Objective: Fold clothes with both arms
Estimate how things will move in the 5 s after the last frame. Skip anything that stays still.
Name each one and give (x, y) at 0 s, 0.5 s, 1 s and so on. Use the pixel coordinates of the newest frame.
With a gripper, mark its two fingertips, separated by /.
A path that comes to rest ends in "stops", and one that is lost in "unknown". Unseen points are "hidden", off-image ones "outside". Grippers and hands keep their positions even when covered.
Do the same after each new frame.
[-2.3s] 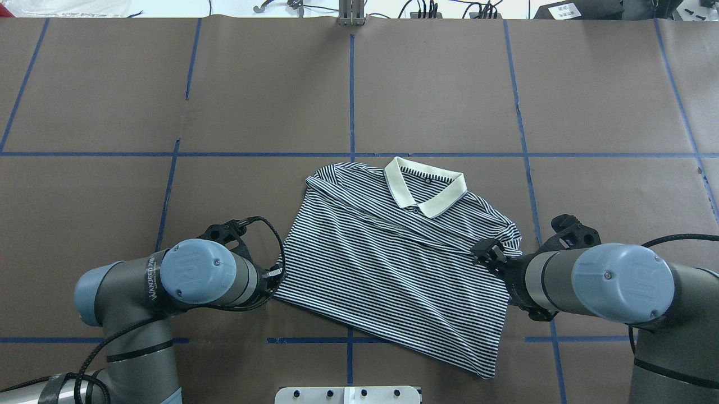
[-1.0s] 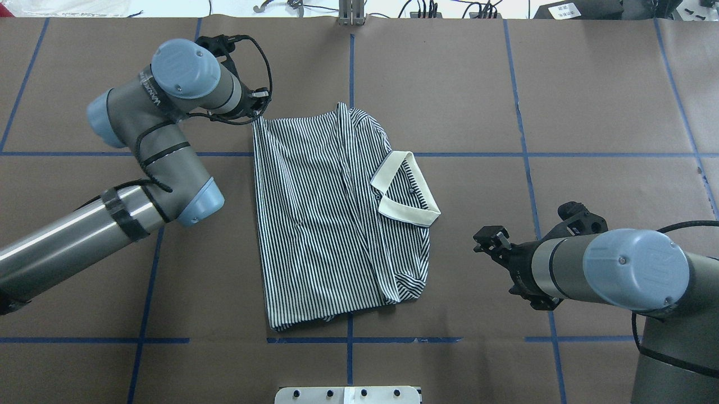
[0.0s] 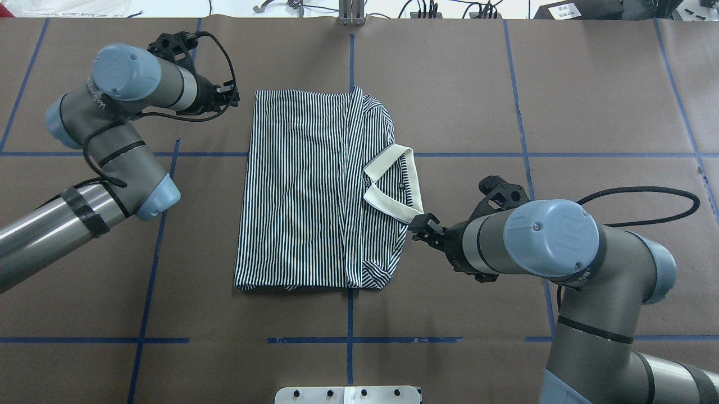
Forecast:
robot's left gripper: (221, 109)/(237, 104) (196, 129)/(212, 124) (191, 138)/(207, 132) stops
robot's right gripper: (419, 238)/(457, 266) (369, 256)/(416, 262) (343, 265)/(387, 258) (339, 274)/(381, 265) (345, 281)/(387, 271) (359, 284)/(400, 273) (417, 294)/(460, 281) (389, 277)/(432, 264) (352, 258)/(390, 250) (350, 253)/(380, 248) (353, 253)/(373, 250)

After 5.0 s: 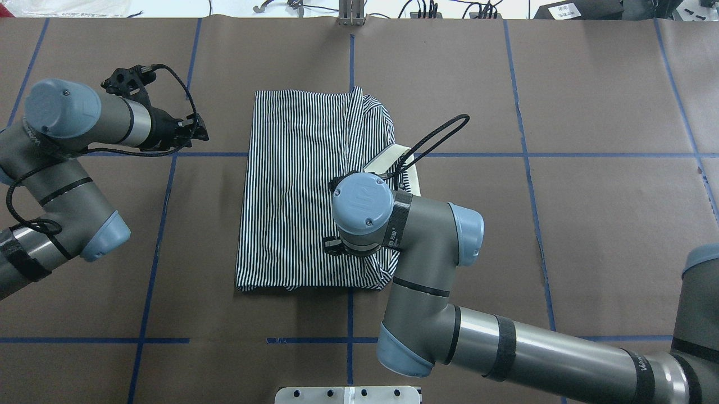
robot's right gripper: (352, 253)/(374, 250) (366, 249)/(367, 249) (383, 253)/(384, 253) (375, 261)/(398, 259) (363, 241)/(405, 237) (357, 225)/(398, 219) (361, 225)/(402, 219) (356, 224)/(396, 217) (364, 224)/(385, 220) (372, 221)/(372, 221) (364, 216)/(365, 216)

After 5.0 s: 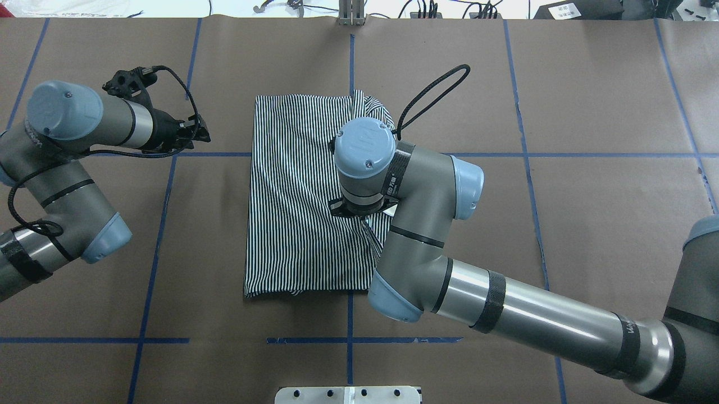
robot's right gripper: (364, 216)/(365, 216) (377, 213)/(378, 212) (386, 222)/(400, 221) (391, 222)/(409, 220) (354, 189)/(393, 185) (361, 181)/(400, 175) (401, 181)/(439, 173) (399, 175)/(439, 168) (368, 202)/(407, 215) (373, 246)/(401, 267) (373, 269)/(401, 290)

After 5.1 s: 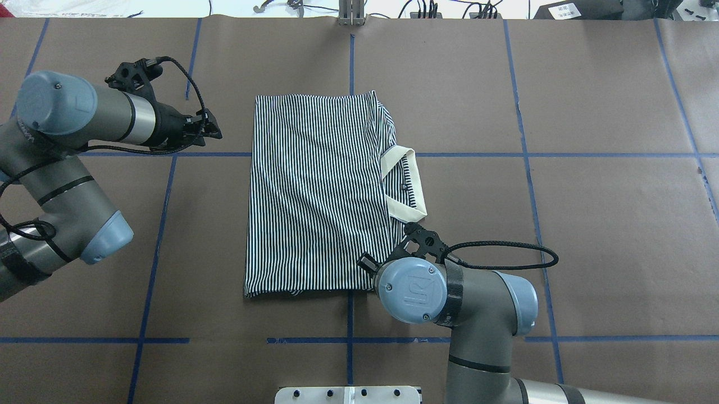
striped polo shirt: (329, 195) (329, 195) (330, 196) (331, 196) (332, 196) (333, 196) (333, 196) (333, 196) (333, 196) (335, 198) (344, 206)
robot's left gripper: (206, 142)/(221, 135) (205, 142)/(220, 135) (204, 143)/(219, 136) (208, 144)/(224, 135) (237, 210)/(252, 198) (254, 277)/(269, 265) (248, 299)/(267, 286) (251, 309)/(267, 298) (260, 302)/(261, 302) (260, 301)/(261, 301) (263, 330)/(264, 330)
robot's right gripper: (374, 270)/(401, 291) (382, 275)/(398, 288) (391, 280)/(392, 281) (389, 274)/(391, 275) (394, 277)/(396, 278) (394, 279)/(396, 280) (392, 280)/(394, 281) (392, 280)/(393, 281) (393, 280)/(395, 281) (395, 279)/(396, 281) (419, 313)/(421, 314)

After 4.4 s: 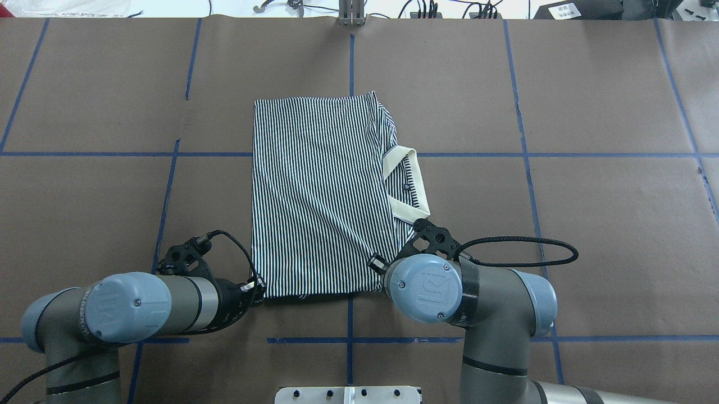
striped polo shirt: (333, 196) (342, 205) (352, 213) (361, 219) (362, 211) (359, 206) stops
robot's left gripper: (260, 301)/(260, 300) (264, 321)/(264, 320) (264, 332)/(264, 331) (283, 244)/(284, 244) (274, 194)/(275, 194) (265, 156)/(267, 155) (250, 123)/(265, 117) (293, 159)/(299, 157) (330, 193)/(331, 193) (325, 172)/(325, 172) (313, 122)/(313, 122)
robot's right gripper: (394, 279)/(396, 280) (413, 304)/(415, 305) (438, 298)/(439, 299) (426, 226)/(427, 228) (410, 178)/(411, 179) (393, 141)/(396, 143) (404, 99)/(429, 118) (421, 100)/(456, 125) (425, 102)/(462, 126) (425, 105)/(461, 129) (415, 116)/(451, 139)

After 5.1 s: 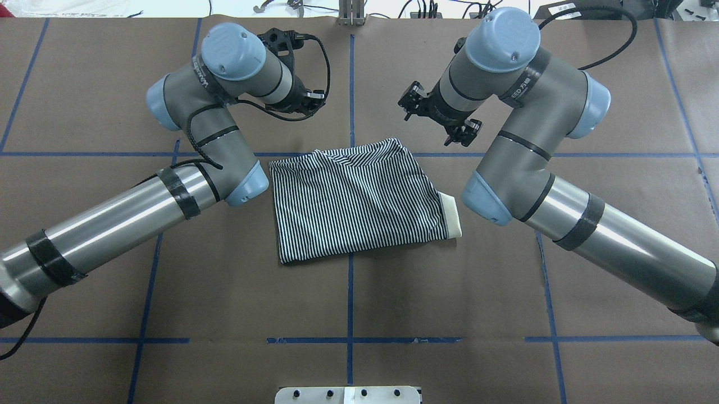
robot's left gripper: (311, 113)/(311, 113) (278, 98)/(279, 98) (250, 100)/(251, 100) (246, 101)/(246, 101) (225, 107)/(226, 107) (145, 97)/(146, 97) (11, 71)/(11, 71) outside outside outside outside
robot's right gripper: (410, 120)/(446, 143) (382, 154)/(418, 173) (373, 173)/(378, 175) (370, 148)/(370, 148) (407, 100)/(407, 100) (541, 85)/(541, 85) (700, 113)/(700, 113) outside outside outside outside

